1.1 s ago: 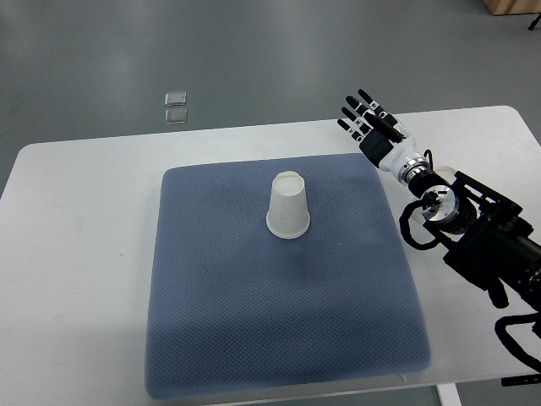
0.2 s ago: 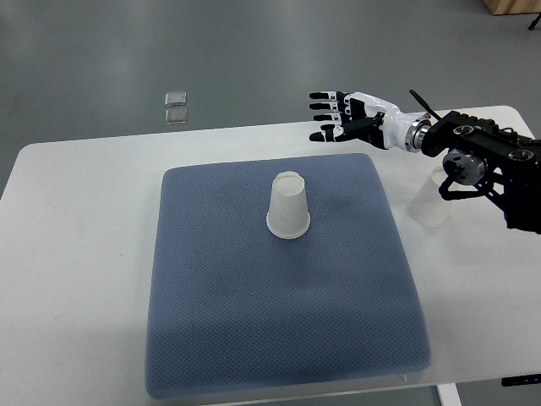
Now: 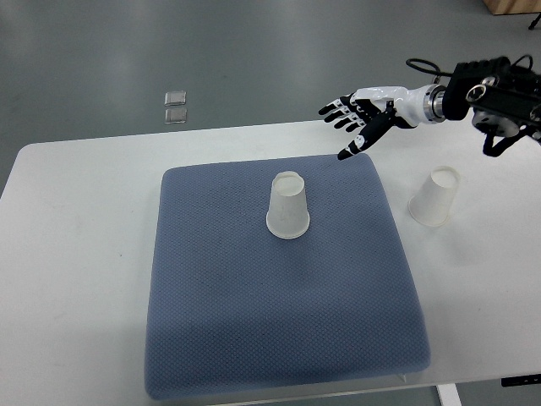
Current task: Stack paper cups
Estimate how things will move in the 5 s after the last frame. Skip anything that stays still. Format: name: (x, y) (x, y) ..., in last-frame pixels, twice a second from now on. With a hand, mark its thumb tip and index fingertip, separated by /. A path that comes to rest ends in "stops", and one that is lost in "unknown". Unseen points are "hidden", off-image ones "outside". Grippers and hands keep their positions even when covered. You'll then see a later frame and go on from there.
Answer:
white paper cup: (434, 198) (434, 198) (434, 198) (434, 198) (434, 198) (434, 198) (433, 198) (436, 177) (447, 93) (414, 68) (299, 119)
black and white robot hand: (340, 156)/(320, 112) (419, 155)/(370, 121) (450, 158)/(396, 127) (449, 175)/(412, 138) (449, 185)/(416, 149) (449, 195)/(421, 160) (449, 201)/(425, 170) (451, 176)/(431, 154) (468, 87)/(439, 65) (437, 61)/(404, 39) (317, 113)/(286, 90)

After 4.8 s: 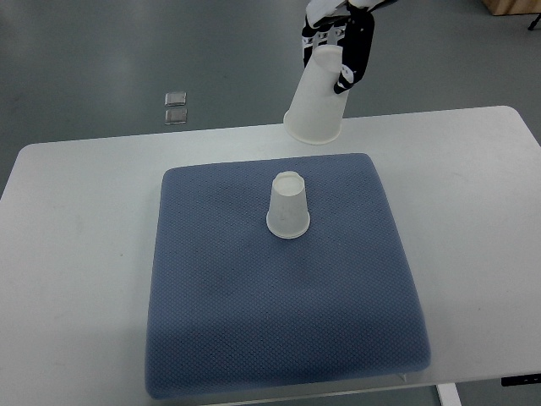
white paper cup: (318, 96) (270, 153) (277, 159) (287, 157) (287, 159) (287, 163) (287, 170) (288, 179) (288, 200) stops
black and white robot hand: (338, 90)/(307, 66) (285, 148)/(256, 126) (292, 155)/(264, 134) (302, 153)/(275, 132) (302, 155)/(275, 134) (302, 160)/(276, 139) (303, 168)/(277, 146) (304, 173)/(276, 148) (295, 167)/(265, 126) (246, 102)/(242, 47) (316, 56)/(336, 45)

